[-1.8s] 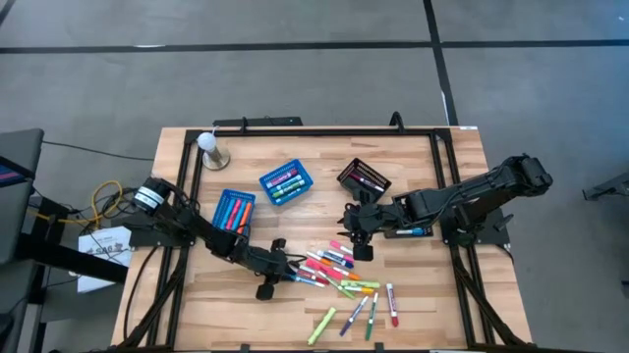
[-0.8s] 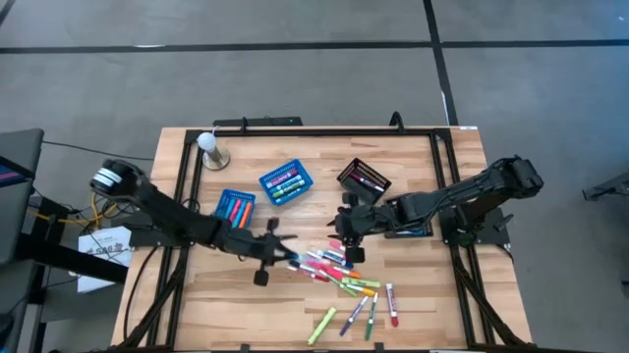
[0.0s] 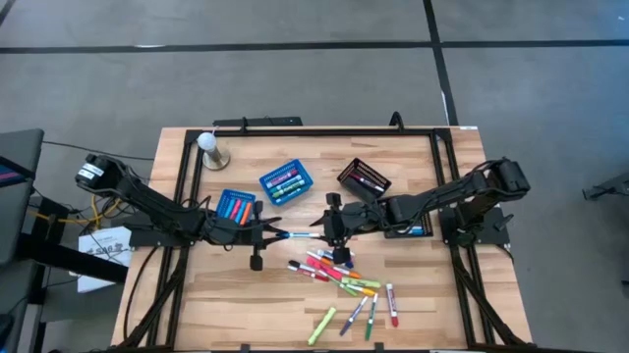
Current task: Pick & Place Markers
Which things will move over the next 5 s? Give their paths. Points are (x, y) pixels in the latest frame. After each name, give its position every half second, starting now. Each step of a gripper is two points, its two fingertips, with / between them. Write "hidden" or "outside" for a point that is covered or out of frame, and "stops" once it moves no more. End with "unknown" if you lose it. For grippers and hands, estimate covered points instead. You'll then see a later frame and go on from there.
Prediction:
slim blue-capped marker: (298, 235) (298, 234) (298, 232) (299, 230) (299, 228) (315, 216) hidden hidden hidden hidden hidden
robot's left gripper: (288, 234)/(288, 237) (288, 233)/(288, 235) (289, 232)/(289, 235) (289, 229)/(289, 234) (289, 226)/(289, 231) (288, 222)/(289, 227) stops
robot's right gripper: (311, 237)/(310, 228) (308, 238)/(306, 229) (307, 235)/(306, 231) (306, 234)/(306, 231) (307, 231)/(307, 229) (318, 222)/(318, 220) (382, 187)/(382, 186) (370, 189)/(372, 187) (362, 191)/(367, 184) (356, 185)/(363, 176) (363, 193)/(368, 185)

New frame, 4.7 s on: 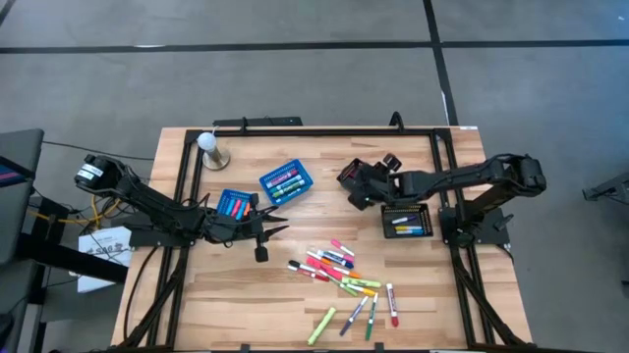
robot's left gripper: (288, 221)/(289, 226) (288, 221)/(289, 226) (288, 221)/(289, 226) (287, 221)/(288, 226) (289, 232)/(289, 237) (290, 231)/(290, 236) (288, 242)/(288, 247) stops
robot's right gripper: (360, 176)/(367, 168) (366, 196)/(369, 191) (361, 193)/(361, 192) (352, 196)/(352, 196) (330, 217)/(331, 216) (329, 244)/(329, 237) (333, 243)/(334, 236) (339, 244)/(341, 237) (343, 238)/(344, 236) (394, 213)/(395, 212) (396, 221)/(398, 218)

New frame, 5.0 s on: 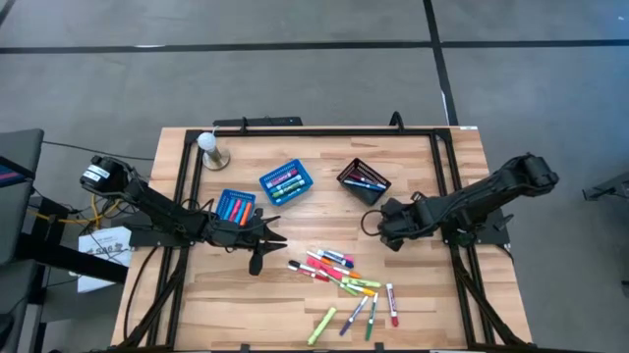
robot's right gripper: (396, 221)/(398, 218) (381, 232)/(384, 229) (348, 259)/(349, 250) (348, 256)/(349, 249) (352, 242)/(352, 240) (403, 220)/(405, 219) (408, 229)/(410, 227) (404, 226)/(407, 222) (390, 222)/(393, 218) (343, 248)/(345, 241) (337, 263)/(340, 252)

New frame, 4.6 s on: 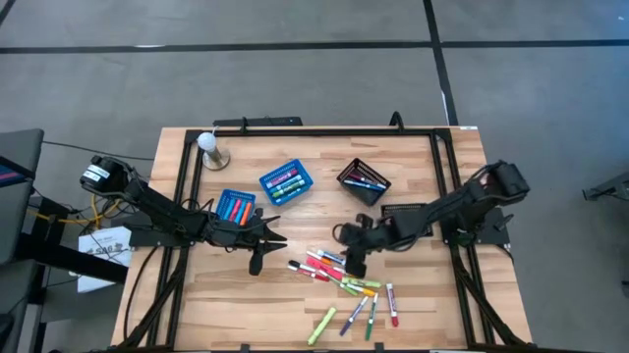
thick blue dry-erase marker: (335, 259) hidden hidden hidden (290, 183) stops
pink highlighter: (324, 269) (324, 269) (324, 269) (324, 269) (324, 269) (324, 269) (324, 269) (324, 269) (324, 269) (327, 264) (334, 246)
orange and white marker: (318, 258) (318, 258) (318, 257) (318, 257) (318, 257) (318, 257) (318, 257) (319, 257) (319, 257) (322, 254) (329, 238)
orange and white marker: (347, 273) (347, 273) (347, 273) (347, 273) (347, 273) (347, 273) (347, 273) (347, 273) (347, 273) (349, 268) (358, 257)
slim light green marker: (338, 283) (338, 283) (338, 283) (338, 283) (338, 283) (338, 283) (338, 283) (338, 283) (338, 283) (341, 279) (347, 271)
robot's left gripper: (287, 241)/(287, 245) (287, 241)/(287, 245) (287, 241)/(287, 245) (287, 241)/(287, 245) (287, 241)/(287, 245) (287, 241)/(287, 245) (287, 242)/(287, 246) (296, 256)/(296, 261) (300, 269)/(299, 273) (298, 264)/(298, 269) (298, 264)/(297, 266)
robot's right gripper: (341, 254)/(343, 246) (337, 262)/(339, 252) (334, 249)/(335, 246) (309, 200)/(310, 196) (293, 189)/(293, 184) (290, 182)/(291, 173) (303, 199)/(303, 191) (346, 225)/(346, 216) (353, 239)/(353, 231) (346, 237)/(346, 228) (346, 237)/(346, 229)

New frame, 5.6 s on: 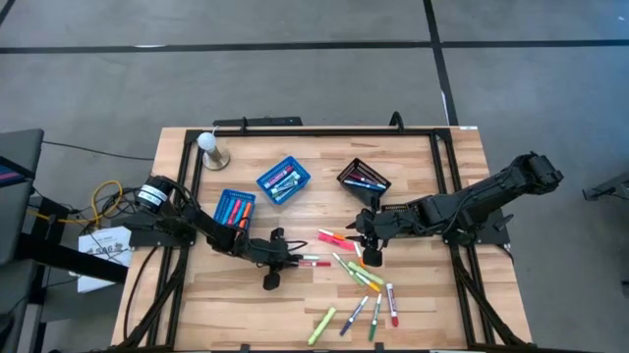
slim red marker: (311, 264) (316, 257) (313, 241) (314, 232) (314, 232) (314, 230) (327, 217) (352, 193) (360, 187) stops
robot's left gripper: (297, 262)/(297, 266) (302, 256)/(302, 258) (296, 241)/(296, 243) (299, 234)/(299, 236) (299, 234)/(299, 236) (300, 231)/(300, 233) stops
robot's right gripper: (346, 237)/(346, 229) (341, 239)/(341, 231) (330, 242)/(330, 233) (324, 237)/(323, 229) (322, 235)/(322, 227) (322, 231)/(322, 229) (328, 223)/(328, 221) (370, 192)/(371, 191) (370, 194)/(372, 191) (362, 195)/(364, 192) (343, 234)/(345, 227)

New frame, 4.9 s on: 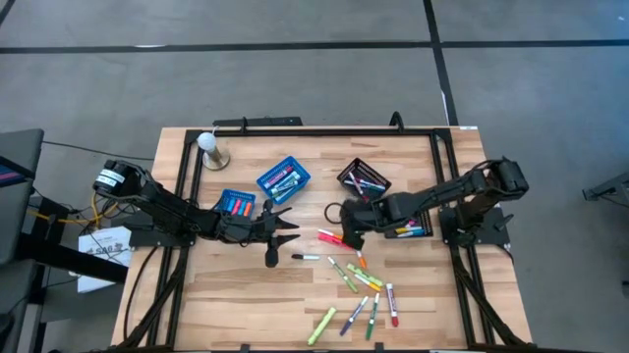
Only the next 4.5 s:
pink highlighter: (336, 242) (336, 243) (336, 244) (328, 246) (314, 243) (311, 240) (309, 240) (309, 240) (305, 238) (278, 221)
robot's left gripper: (299, 228)/(300, 235) (299, 228)/(300, 235) (299, 228)/(300, 235) (299, 228)/(300, 235) (300, 238)/(299, 247) (301, 233)/(301, 245) (302, 236)/(302, 244) (302, 237)/(302, 242) (302, 237)/(302, 242) (274, 220)/(275, 224)
robot's right gripper: (348, 219)/(350, 213) (346, 252)/(347, 245) (348, 249)/(349, 243) (340, 251)/(341, 248) (326, 246)/(326, 242) (324, 245)/(323, 241) (322, 245)/(322, 241) (321, 245)/(321, 241) (328, 247)/(328, 237) (330, 248)/(329, 237)

